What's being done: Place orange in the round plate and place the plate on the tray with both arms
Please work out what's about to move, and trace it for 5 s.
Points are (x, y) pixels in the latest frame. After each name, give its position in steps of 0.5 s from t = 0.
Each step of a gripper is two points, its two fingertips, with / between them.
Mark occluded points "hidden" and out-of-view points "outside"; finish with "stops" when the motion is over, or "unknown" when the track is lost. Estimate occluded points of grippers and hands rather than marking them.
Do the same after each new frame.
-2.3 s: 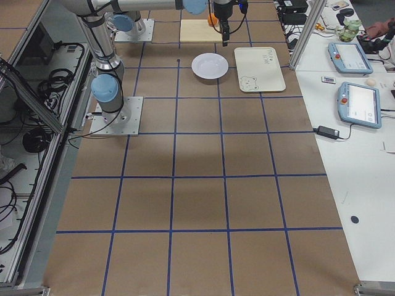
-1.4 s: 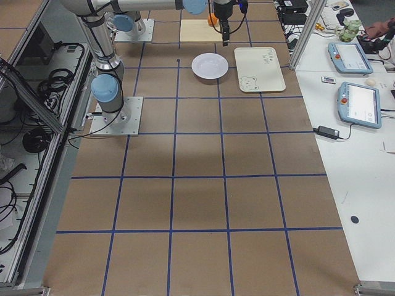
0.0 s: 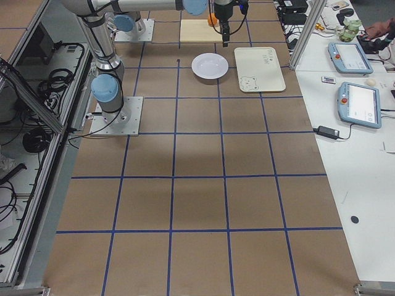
orange: (213, 20) (213, 20) (213, 20) hidden hidden hidden hidden (207, 65) (207, 66) stops
robot's left gripper: outside outside/(213, 0) (211, 4)/(210, 13) (212, 13)/(211, 21) (214, 15)/(213, 22) (216, 16)/(216, 22) (211, 36)/(214, 42) (206, 57)/(211, 62) (205, 59)/(211, 66) (211, 39)/(216, 46) (209, 1)/(212, 9)
robot's right gripper: (223, 34)/(226, 46) (223, 34)/(226, 46) (223, 34)/(226, 46) (223, 34)/(226, 46) (223, 34)/(226, 46) (223, 34)/(225, 46) (223, 34)/(225, 46) (222, 34)/(225, 46) (223, 34)/(225, 46) (227, 38)/(229, 51) (224, 55)/(225, 69)

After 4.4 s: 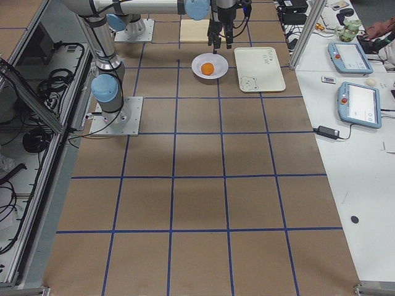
round white plate: (210, 65) (210, 65) (210, 65) (210, 65) (210, 65) (210, 65) (210, 65) (210, 65) (212, 64) (214, 63) (219, 60)
robot's left gripper: (210, 44)/(215, 52) (211, 7)/(213, 14) outside outside outside stops
robot's right gripper: (227, 36)/(229, 49) (225, 52)/(227, 66) (216, 64)/(216, 78) (210, 70)/(210, 84) (209, 71)/(208, 85) (209, 69)/(208, 83) (208, 69)/(207, 82) (208, 71)/(207, 82) (208, 75)/(208, 78) (211, 73)/(211, 75) (217, 70)/(217, 71)

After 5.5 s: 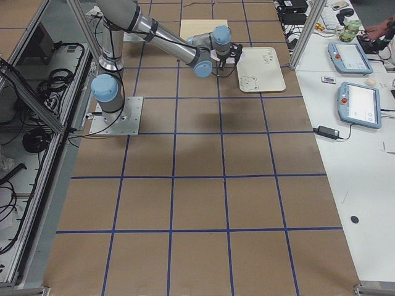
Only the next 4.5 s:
orange: hidden hidden (265, 53) (265, 58) (264, 63) stops
round white plate: (226, 55) (242, 56) (257, 58) (257, 61) (257, 64) stops
robot's right gripper: (224, 62)/(224, 63) (241, 58)/(241, 59) (256, 65)/(256, 66) (255, 71)/(255, 71) (258, 72)/(255, 78) (261, 67)/(257, 81) (243, 52)/(242, 65) (222, 41)/(225, 54) stops

